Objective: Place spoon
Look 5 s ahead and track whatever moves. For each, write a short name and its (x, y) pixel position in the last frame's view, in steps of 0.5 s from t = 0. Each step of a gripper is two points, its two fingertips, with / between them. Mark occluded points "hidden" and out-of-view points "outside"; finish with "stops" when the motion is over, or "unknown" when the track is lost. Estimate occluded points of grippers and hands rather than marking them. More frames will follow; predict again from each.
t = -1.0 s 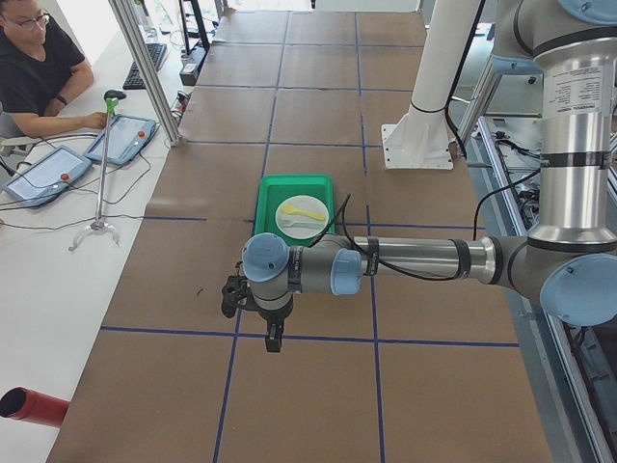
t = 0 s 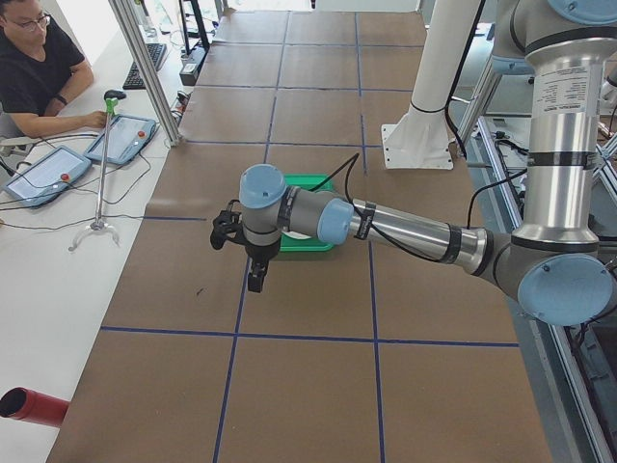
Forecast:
yellow plastic spoon: hidden (302, 212) (302, 212) (302, 212) (302, 212) (302, 212) (302, 212) (302, 211) (302, 210) (302, 209) (300, 200)
robot gripper: (255, 292)/(256, 287) (267, 222)/(267, 218) (278, 220)/(279, 215) (290, 217)/(290, 212) (299, 215)/(299, 210) (299, 217)/(299, 212) (299, 219)/(299, 214) (299, 217)/(299, 212) (298, 214)/(298, 211) (298, 211)/(298, 209) (296, 202)/(296, 199)

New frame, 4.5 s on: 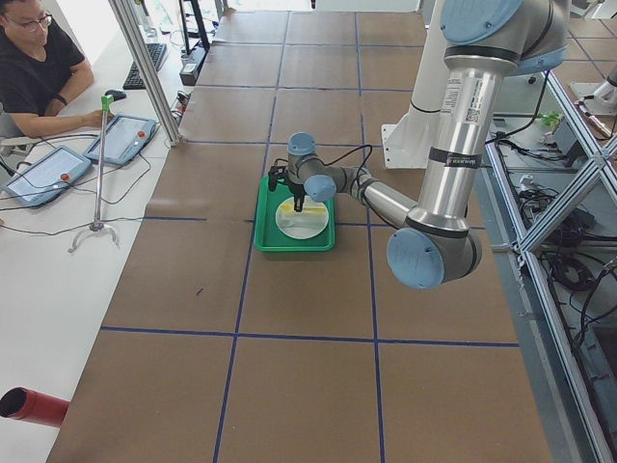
yellow plastic spoon: (302, 209) (300, 199) (298, 188) (297, 186) (297, 188) (297, 190) (297, 191) (297, 191) hidden hidden (297, 191)
robot gripper: (298, 211)/(298, 208) (296, 201)/(296, 198) (295, 190)/(295, 187) (294, 188)/(294, 185) (294, 190)/(294, 187) (290, 187)/(290, 184) (278, 174)/(279, 170) (266, 162)/(267, 157) (252, 236)/(253, 231) (255, 303)/(257, 298) (276, 360)/(277, 353)

